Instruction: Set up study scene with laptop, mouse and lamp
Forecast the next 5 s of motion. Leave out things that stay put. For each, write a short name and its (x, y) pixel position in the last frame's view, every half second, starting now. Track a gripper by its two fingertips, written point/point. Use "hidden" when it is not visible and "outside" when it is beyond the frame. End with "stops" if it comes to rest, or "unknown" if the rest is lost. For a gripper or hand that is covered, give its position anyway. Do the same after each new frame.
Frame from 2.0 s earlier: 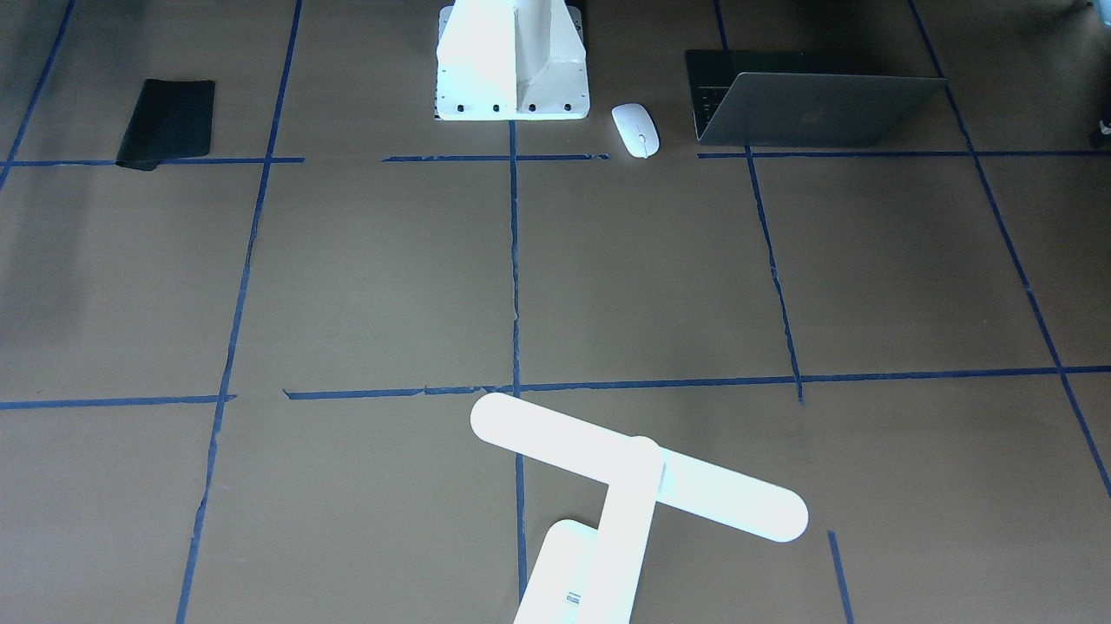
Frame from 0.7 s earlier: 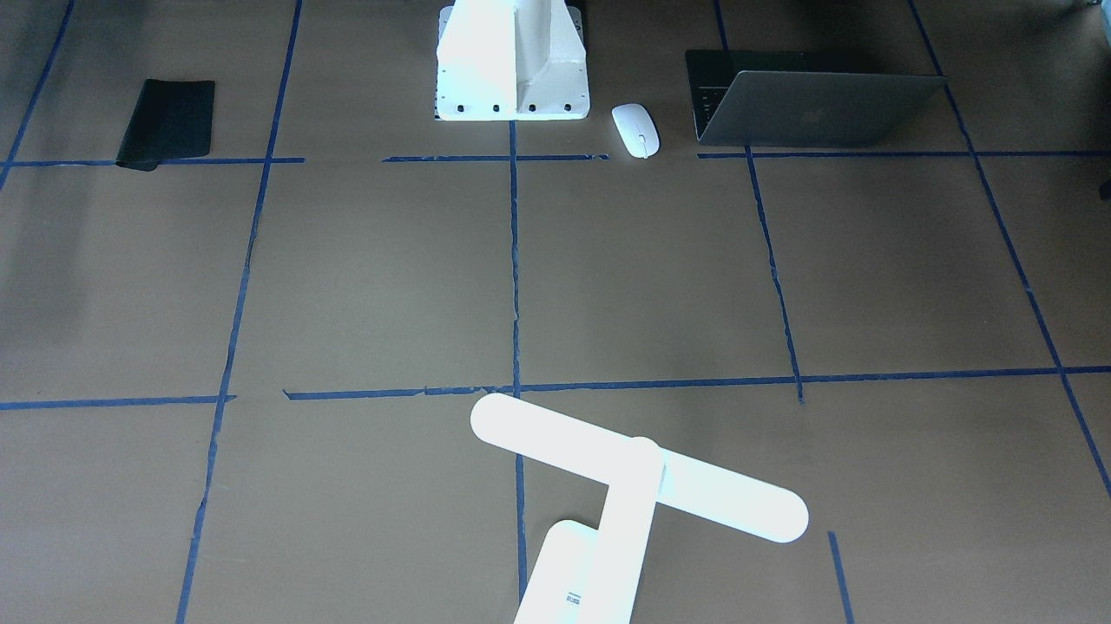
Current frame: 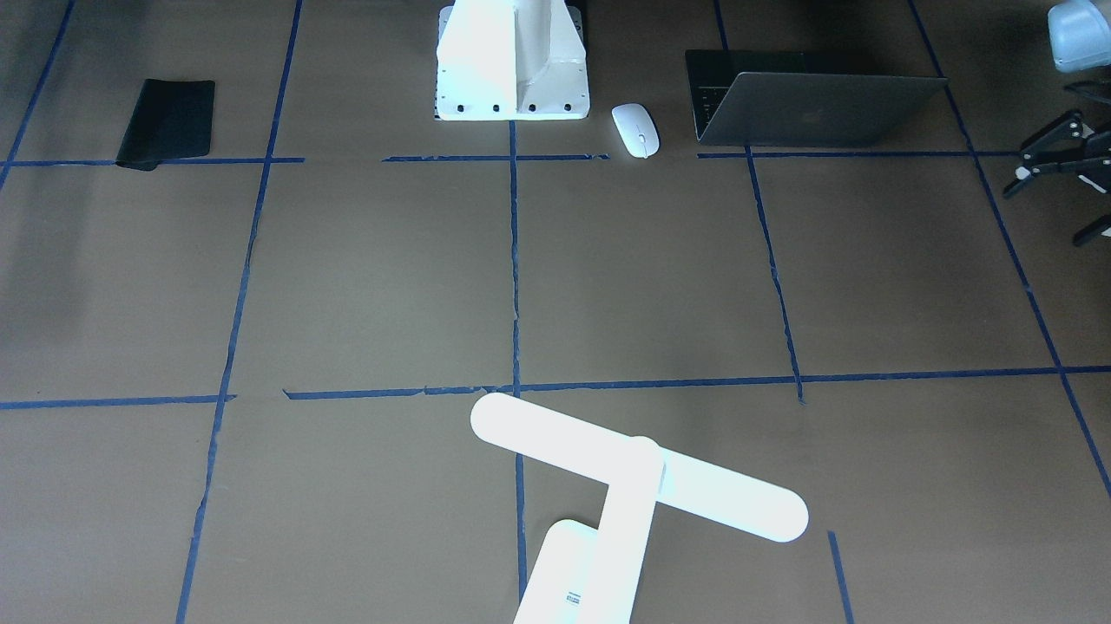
robot's left gripper: (1072, 238)/(1008, 195) (951, 189)/(912, 132) (847, 133)/(826, 72) (803, 108)/(791, 46) (807, 104)/(796, 43) (824, 97)/(804, 35) (841, 92)/(811, 35) (843, 100)/(823, 44) (841, 105)/(823, 50) (836, 107)/(820, 56) (827, 91)/(825, 85)

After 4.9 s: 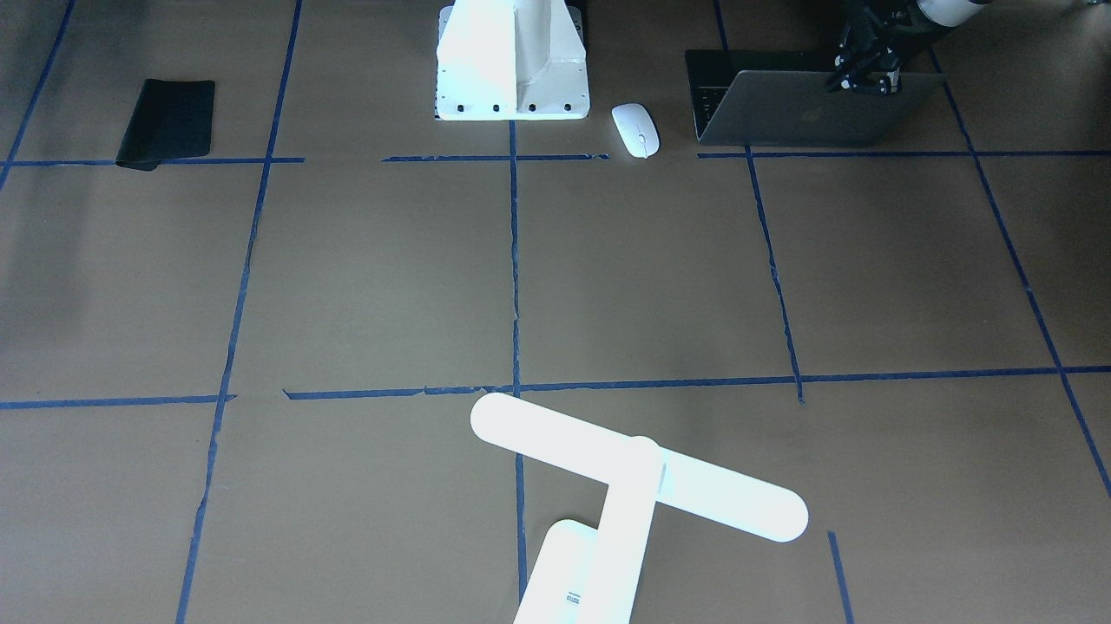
grey open laptop: (807, 99) (810, 139) (813, 180) (816, 221) (751, 296) (697, 353) (673, 357) (656, 361) stops
robot's left gripper: (828, 94)/(824, 81) (829, 95)/(828, 91) (846, 122)/(846, 119) (839, 198)/(838, 195) (795, 304)/(794, 300) (715, 390)/(714, 386) (690, 402)/(689, 398) (691, 411)/(686, 393) (763, 395)/(752, 364) (925, 357)/(887, 302) (1070, 332)/(998, 282)

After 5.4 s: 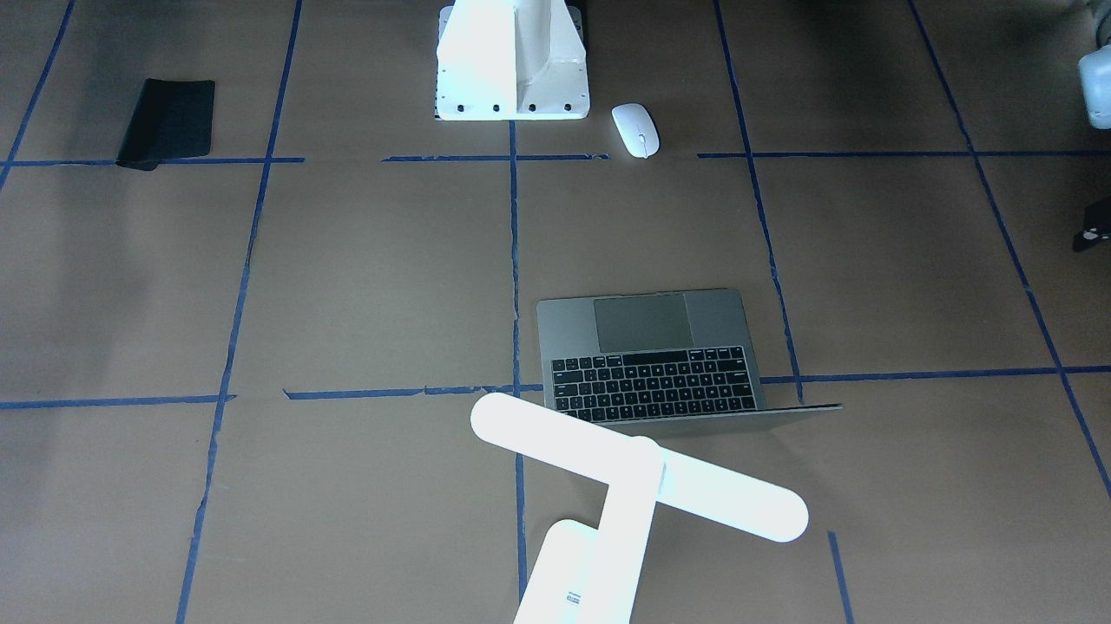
black mouse pad: (168, 121) (168, 121) (168, 121) (168, 121) (168, 121) (168, 121) (168, 121) (198, 140) (247, 171) (296, 203) (350, 250)
robot's left gripper: outside/(1076, 245) outside/(1092, 230) stops
robot's right gripper: outside (59, 155)/outside (98, 146)/(43, 152) (93, 148)/(43, 155) (124, 150)/(75, 155) (135, 144)/(89, 150) (134, 146)/(108, 150) (127, 146)/(126, 147) (163, 153)/(162, 153) (231, 207)/(230, 207) (342, 271)/(341, 271)

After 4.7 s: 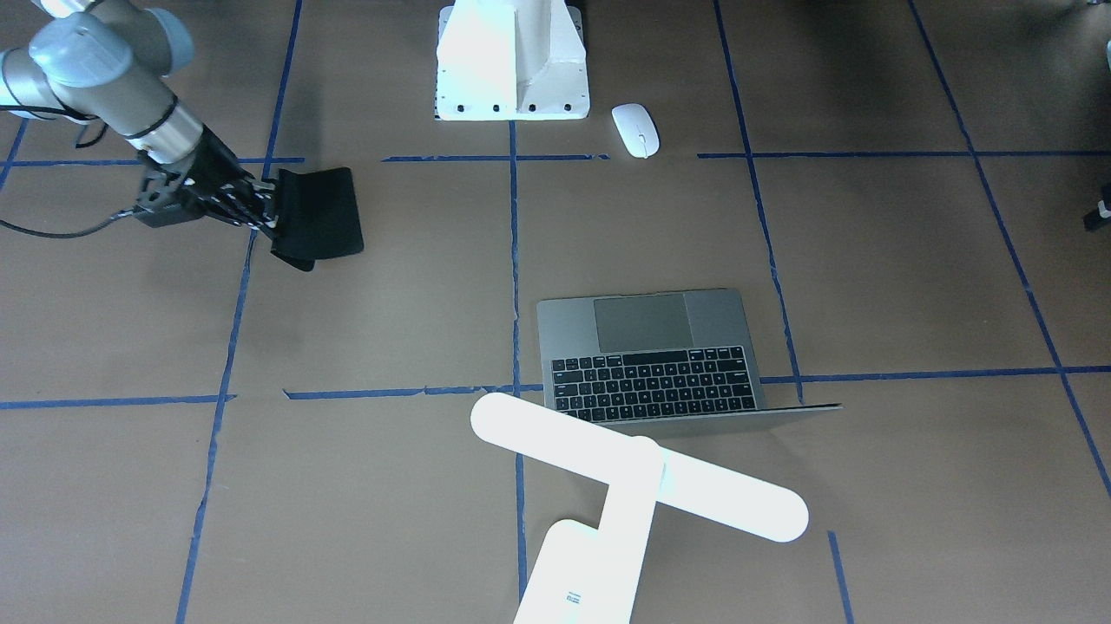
black mouse pad: (318, 217) (375, 275) (432, 334) (472, 375) stops
robot's left gripper: outside/(1087, 224) outside/(1087, 224) outside/(1081, 222) outside/(1079, 221) outside/(1074, 215) (1051, 220)/(984, 193) (887, 212)/(824, 194) (765, 181)/(707, 171) (706, 147)/(654, 149) (675, 121)/(626, 132) (667, 120)/(619, 132)
robot's right gripper: (271, 233)/(271, 234) (399, 308)/(398, 308) (450, 379)/(449, 379) (436, 401)/(435, 400) (442, 402)/(413, 397) (375, 401)/(307, 401) (203, 356)/(120, 372) (0, 267)/outside outside outside outside

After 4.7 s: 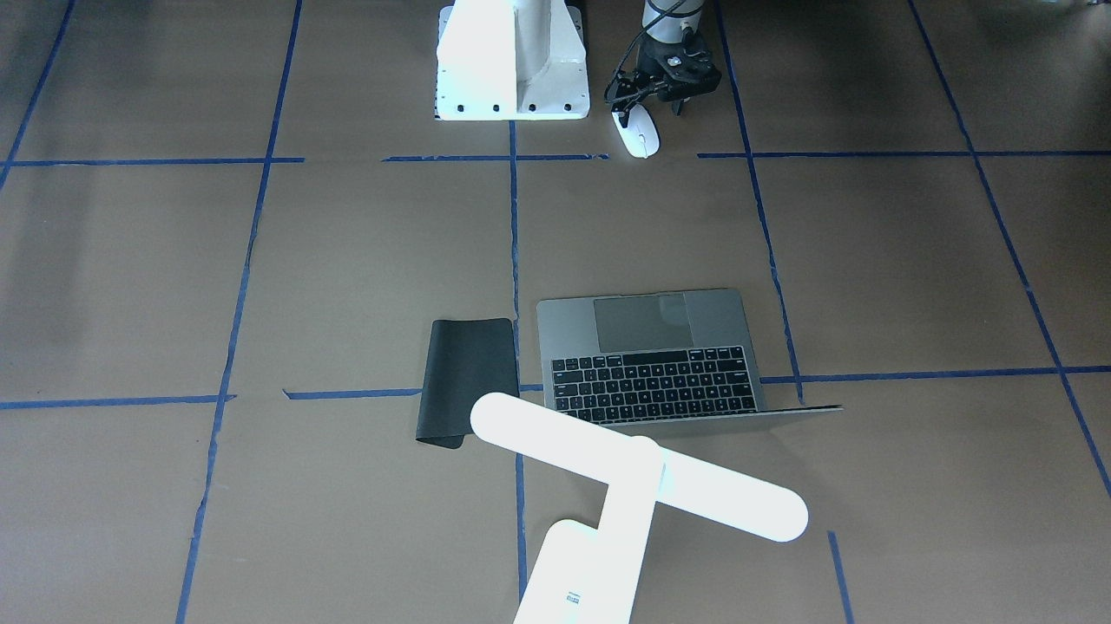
white computer mouse: (635, 130) (636, 131) (637, 131) (624, 140) (579, 167) (541, 213) (507, 270) (473, 328) (476, 344) (480, 350) (483, 354)
robot's left gripper: (670, 117)/(622, 129) (661, 123)/(614, 135) (654, 130)/(610, 141) (645, 134)/(614, 140) (607, 158)/(572, 159) (545, 225)/(505, 224) (497, 284)/(453, 284) (492, 336)/(449, 334) (507, 356)/(452, 355) (516, 357)/(451, 359) (559, 305)/(496, 305)

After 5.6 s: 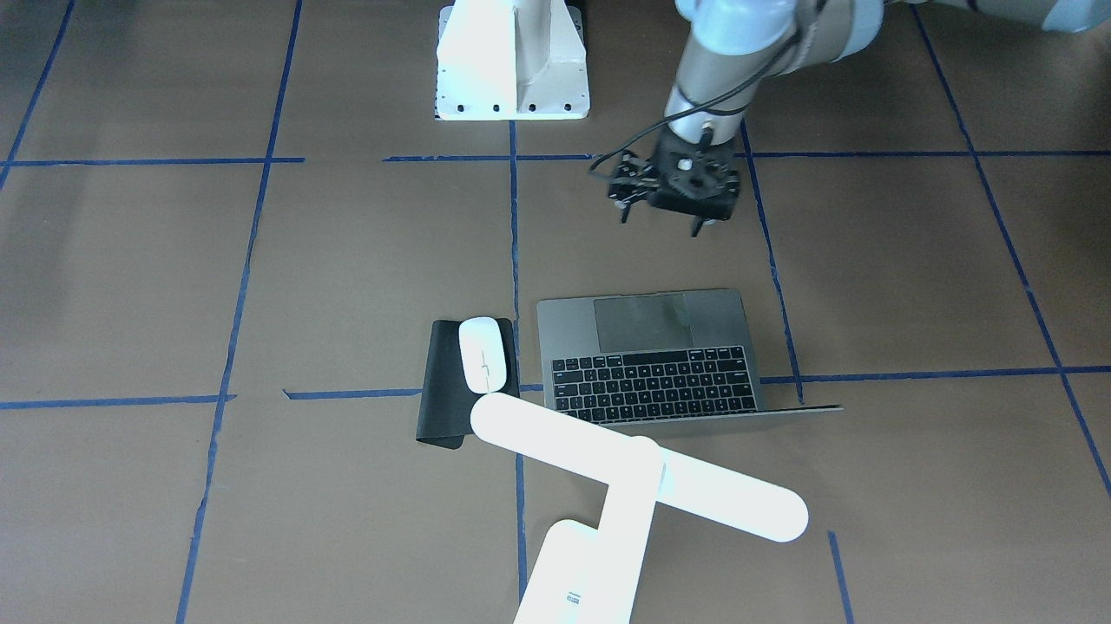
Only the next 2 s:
robot's left gripper: (687, 236)/(623, 224) (890, 223)/(821, 205) outside/(1044, 187) outside outside

